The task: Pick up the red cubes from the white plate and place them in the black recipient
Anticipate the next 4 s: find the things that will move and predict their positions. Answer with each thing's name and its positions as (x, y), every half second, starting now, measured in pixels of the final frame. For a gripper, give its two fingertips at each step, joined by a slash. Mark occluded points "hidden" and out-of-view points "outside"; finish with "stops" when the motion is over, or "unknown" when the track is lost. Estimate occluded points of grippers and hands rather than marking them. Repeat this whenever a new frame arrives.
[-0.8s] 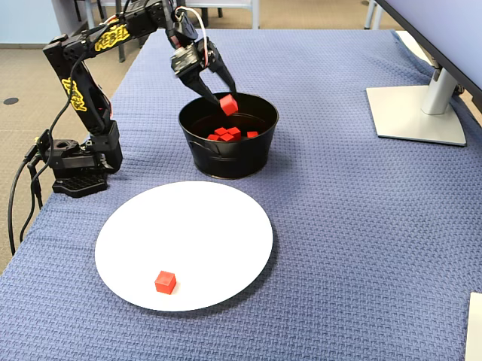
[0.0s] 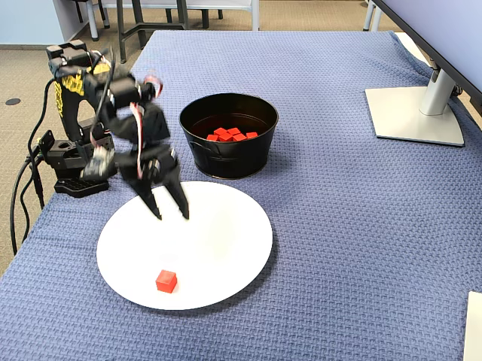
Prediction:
red cube: (166, 281) (166, 281) (166, 281) (166, 280) (191, 190) (227, 122) (243, 138) (246, 141) (246, 141)
gripper: (166, 221)/(179, 221) (161, 267)/(175, 270) (162, 280)/(175, 284) (162, 281)/(165, 282) (193, 178)/(196, 178) (224, 103)/(237, 94) (203, 142)/(217, 135) (166, 175)/(166, 175) (160, 178)/(160, 178)

